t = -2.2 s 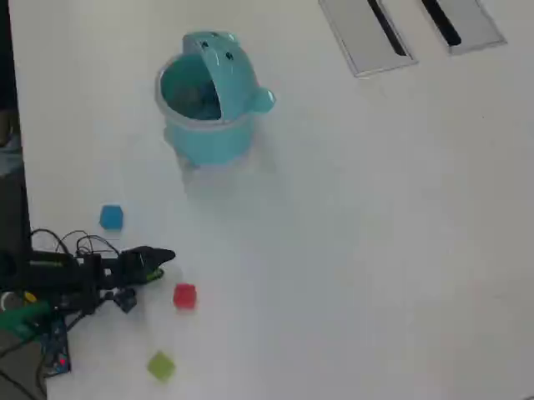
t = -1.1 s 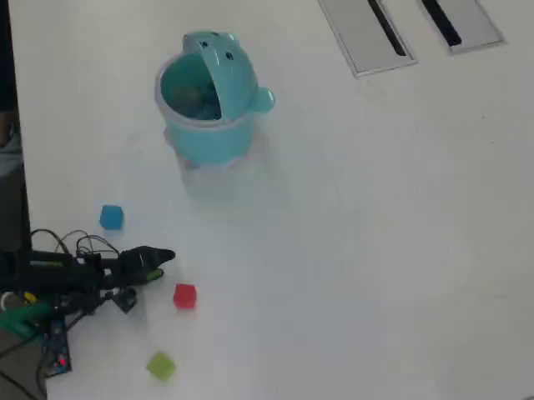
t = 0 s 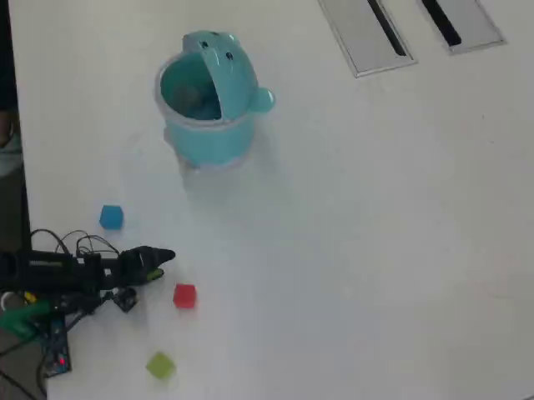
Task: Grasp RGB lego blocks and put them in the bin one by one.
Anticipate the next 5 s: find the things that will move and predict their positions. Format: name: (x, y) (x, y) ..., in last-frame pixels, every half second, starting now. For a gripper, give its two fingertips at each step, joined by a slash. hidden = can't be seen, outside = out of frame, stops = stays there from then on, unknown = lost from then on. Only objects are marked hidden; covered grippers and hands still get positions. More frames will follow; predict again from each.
gripper: (173, 257)/(163, 269) (173, 255)/(162, 268) (177, 243)/(173, 258) (173, 227)/(177, 244) (176, 234)/(179, 255) (179, 253)/(180, 272) (182, 267)/(182, 286) (184, 273)/(183, 292) (188, 280)/(187, 298) (186, 282)/(186, 300) (185, 286)/(185, 298)

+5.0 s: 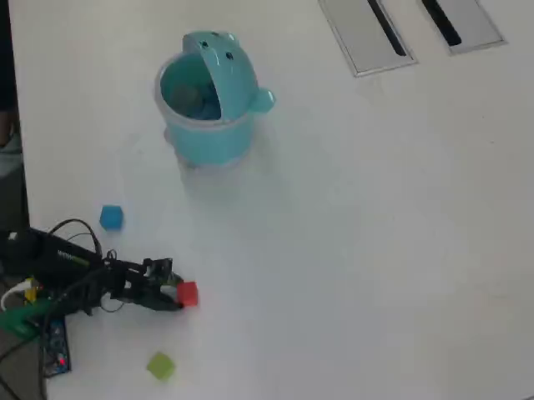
red block: (187, 293) (190, 267) (194, 231) (182, 188) (159, 135) (161, 108) (169, 95) (179, 87) hidden hidden hidden
gripper: (185, 286)/(185, 298) (189, 258)/(190, 270) (191, 221)/(194, 235) (179, 176)/(186, 189) (144, 121)/(156, 130) (154, 100)/(166, 106) (167, 84)/(179, 90) (176, 84)/(187, 87) (166, 81)/(178, 81) (167, 83)/(179, 85) (167, 83)/(180, 93)

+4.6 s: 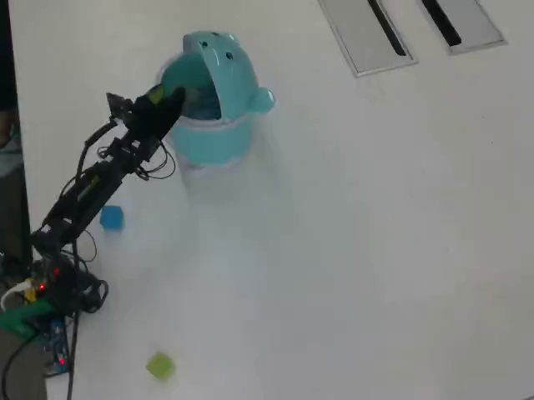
gripper: (166, 81)/(178, 83) (169, 88)/(182, 99) (189, 112)/(198, 126) (205, 173)/(208, 190) (200, 216)/(198, 236) (199, 268)/(191, 291) (184, 307)/(171, 329) (178, 344)/(161, 362) (169, 369)/(150, 387) (170, 361)/(153, 381) (169, 358)/(153, 377)

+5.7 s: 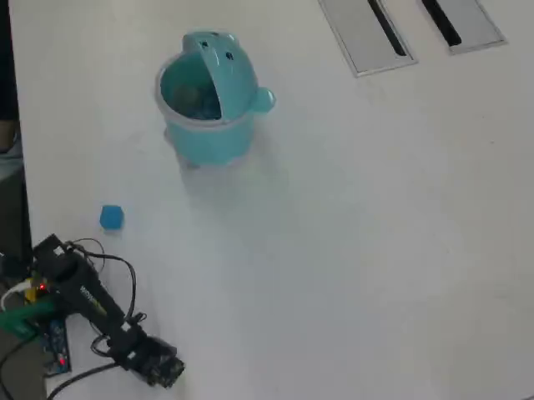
green block: hidden hidden (186, 345) (194, 292) (178, 203) (177, 128) (177, 102) (177, 86) (177, 71) hidden hidden
gripper: (175, 357)/(162, 376) (175, 367)/(166, 379) (201, 341)/(194, 355) (210, 291)/(206, 305) (190, 202)/(194, 214) (167, 108)/(177, 115) (167, 86)/(178, 90) (169, 69)/(180, 71) (175, 56)/(186, 58) (165, 53)/(184, 59) (157, 57)/(176, 63)

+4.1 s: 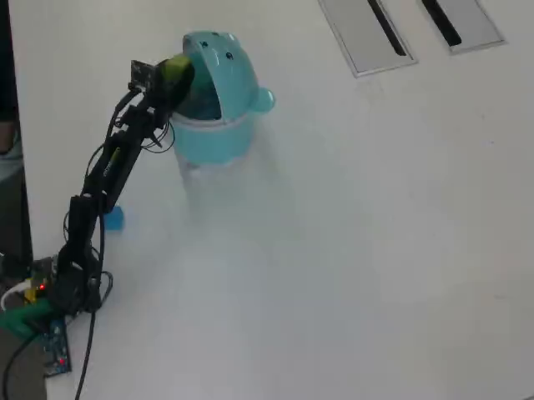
gripper: (174, 57)/(185, 60) (166, 57)/(184, 62) (153, 59)/(173, 65) (134, 94)/(154, 102) (122, 120)/(142, 128) (119, 133)/(139, 140) (123, 160)/(143, 167) (108, 177)/(128, 180) (94, 185)/(114, 185) (95, 201)/(115, 201) (96, 210)/(116, 211)

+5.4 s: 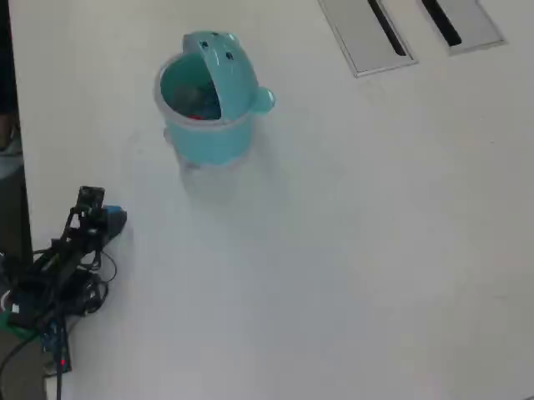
blue block: (111, 217) (111, 217) hidden (97, 162) (98, 108) (129, 64) (160, 59) (187, 85) hidden hidden hidden
gripper: (99, 210)/(118, 211) (104, 209)/(118, 210) (97, 196)/(109, 196) (86, 146)/(100, 148) (81, 85)/(96, 87) (118, 52)/(133, 57) (151, 37)/(165, 42) (172, 46)/(186, 52) (171, 54)/(187, 59) (158, 60)/(175, 69) (164, 77)/(181, 91)

